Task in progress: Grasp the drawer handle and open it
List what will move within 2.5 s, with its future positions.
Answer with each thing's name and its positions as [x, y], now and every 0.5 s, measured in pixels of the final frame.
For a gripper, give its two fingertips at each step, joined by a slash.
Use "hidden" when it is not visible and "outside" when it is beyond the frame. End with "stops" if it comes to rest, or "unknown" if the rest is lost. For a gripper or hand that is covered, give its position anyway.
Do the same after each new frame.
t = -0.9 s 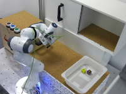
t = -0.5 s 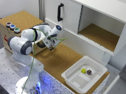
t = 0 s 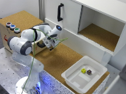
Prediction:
gripper: [50, 44]/[49, 42] [53, 47]/[49, 42] [54, 45]/[49, 40] [54, 42]/[49, 38] [55, 43]/[50, 39] [60, 48]/[54, 43]

